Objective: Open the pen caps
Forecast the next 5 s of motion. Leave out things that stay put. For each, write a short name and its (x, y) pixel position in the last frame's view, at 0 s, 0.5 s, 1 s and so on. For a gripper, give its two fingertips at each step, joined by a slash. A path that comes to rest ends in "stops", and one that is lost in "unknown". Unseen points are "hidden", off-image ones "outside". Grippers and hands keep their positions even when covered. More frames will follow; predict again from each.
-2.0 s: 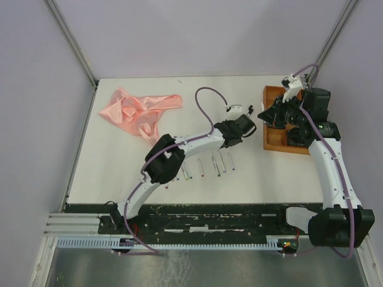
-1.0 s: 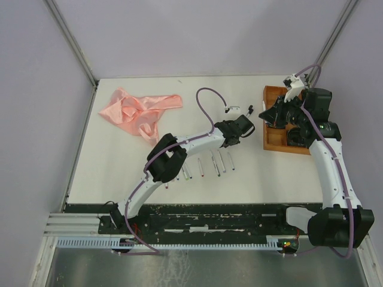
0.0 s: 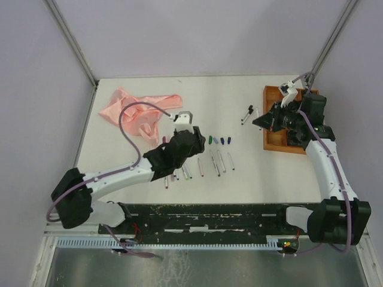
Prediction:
white pen body: (259, 119) (251, 135) (244, 151) (240, 158) stops
robot's left gripper: (196, 138)/(205, 138) (173, 152)/(185, 153) (169, 152)/(180, 153) (170, 153)/(180, 153) (169, 152)/(180, 153) (168, 152)/(179, 152) (165, 154)/(178, 155) stops
robot's right gripper: (255, 121)/(255, 121) (239, 155)/(239, 155) (239, 159)/(239, 159) (238, 160)/(241, 160) (238, 160)/(241, 160) (237, 152)/(243, 151) (243, 122)/(253, 120) (246, 116)/(252, 116) (245, 116)/(250, 117) (248, 118)/(250, 118) (252, 119)/(255, 119)

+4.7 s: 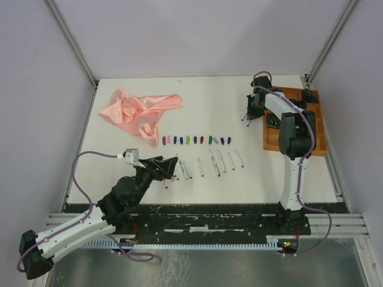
white pen body: (250, 118) (253, 118) (255, 122) (247, 123) (237, 122) (230, 125) (225, 130) (225, 133) (227, 135) (226, 130) (225, 136)
black pen cap: hidden hidden hidden hidden (230, 109) (226, 112) (221, 117) (221, 119) (224, 121) (220, 112) (189, 68)
robot's left gripper: (163, 156)/(176, 157) (163, 156)/(176, 157) (164, 157)/(177, 158) (175, 157)/(187, 160) (197, 134)/(205, 137) (217, 115)/(219, 119) (223, 114)/(223, 115) (224, 116)/(224, 116) (227, 119)/(227, 119) (224, 111)/(224, 111) (186, 54)/(186, 54)
robot's right gripper: (249, 119)/(251, 119) (253, 120)/(255, 120) (255, 123)/(256, 123) (250, 124)/(251, 124) (236, 123)/(236, 123) (229, 125)/(229, 125) (224, 130)/(224, 130) (224, 133)/(224, 133) (223, 134)/(224, 132) (222, 130)/(222, 130) (221, 136)/(221, 136)

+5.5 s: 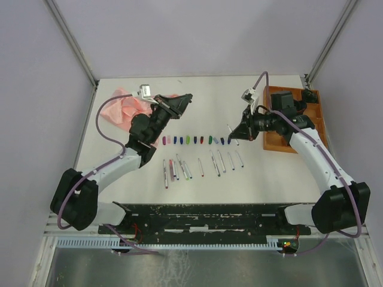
white pen body: (233, 135) (247, 129) (256, 124) (260, 123) (262, 123) (263, 123) (263, 123) (263, 123) (262, 121) (256, 133) (252, 147)
black pen cap: (190, 98) hidden hidden hidden hidden hidden hidden hidden (238, 139) stops
robot's left gripper: (191, 95)/(191, 95) (220, 124)/(220, 124) (236, 131)/(236, 131) (238, 134)/(238, 134) (239, 137)/(239, 137) (237, 136)/(240, 136) (236, 138)/(239, 138) (235, 138)/(239, 138) (225, 129)/(230, 129) (196, 145)/(210, 148) (183, 154)/(195, 159)
robot's right gripper: (230, 135)/(230, 135) (244, 128)/(244, 128) (254, 124)/(254, 124) (257, 123)/(257, 123) (259, 123)/(259, 123) (260, 123)/(260, 123) (260, 123)/(260, 123) (260, 123)/(260, 123) (259, 120)/(259, 120) (257, 125)/(257, 125) (248, 152)/(248, 152)

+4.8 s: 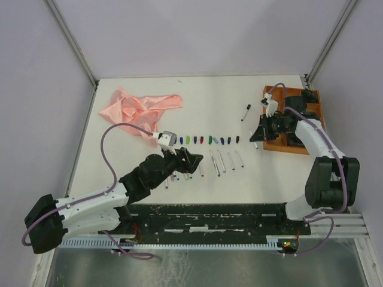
white pen body: (254, 139) (251, 155) (249, 155) stops
robot's left gripper: (189, 151)/(202, 155) (180, 155)/(192, 159) (179, 156)/(191, 160) (178, 155)/(190, 159) (178, 155)/(190, 158) (176, 154)/(189, 158) (175, 159)/(189, 163) (174, 158)/(187, 163) (174, 158)/(187, 162) (175, 159)/(188, 163) (183, 160)/(194, 166)
robot's right gripper: (252, 139)/(252, 139) (248, 158)/(248, 158) (246, 158)/(247, 158) (245, 158)/(248, 158) (245, 157)/(248, 157) (248, 140)/(252, 139) (243, 116)/(252, 114) (245, 112)/(251, 112) (247, 115)/(249, 115) stops

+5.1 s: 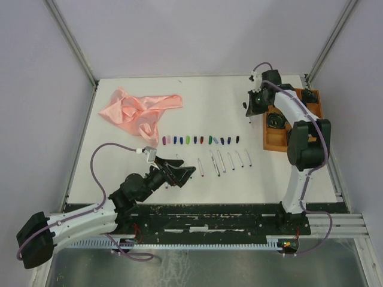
white pen body: (247, 115) (242, 116) (236, 117) (229, 122) (225, 126) (224, 127) (225, 128) (224, 127) (227, 126) (248, 124) (269, 125)
black pen cap: (245, 105) (239, 104) (232, 104) (224, 109) (221, 113) (221, 114) (222, 114) (211, 96) (189, 68) (191, 86) hidden
robot's left gripper: (184, 161)/(195, 167) (197, 153)/(203, 162) (200, 136)/(204, 141) (214, 116)/(218, 121) (221, 109)/(224, 111) (225, 111)/(225, 111) (226, 112)/(226, 112) (225, 108)/(225, 108) (182, 51)/(182, 51) (200, 89)/(200, 89) (240, 118)/(241, 118)
robot's right gripper: (249, 115)/(249, 115) (239, 118)/(239, 118) (235, 118)/(235, 118) (228, 123)/(228, 123) (224, 126)/(224, 126) (224, 127)/(224, 127) (222, 130)/(222, 127) (219, 129)/(219, 129) (216, 131)/(216, 131) (241, 123)/(241, 123) (265, 127)/(265, 127)

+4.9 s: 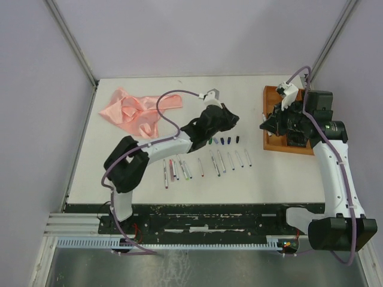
white pen body: (267, 124) (273, 128) (274, 128) (274, 128) (275, 128) (275, 128) (273, 129) (270, 134) (267, 140) (264, 147) (261, 154)
robot's left gripper: (236, 118)/(237, 118) (244, 130)/(244, 130) (245, 132)/(246, 132) (245, 133)/(247, 133) (247, 136)/(251, 135) (247, 136)/(252, 135) (240, 127)/(247, 126) (196, 136)/(210, 136) (170, 152)/(184, 154) (164, 155)/(176, 156) (164, 157)/(176, 158)
robot's right gripper: (262, 124)/(262, 124) (269, 128)/(269, 128) (270, 129)/(270, 129) (270, 129)/(270, 129) (271, 129)/(271, 129) (271, 129)/(271, 129) (268, 130)/(268, 130) (266, 134)/(266, 134) (259, 149)/(259, 149) (257, 157)/(257, 157) (258, 159)/(258, 159)

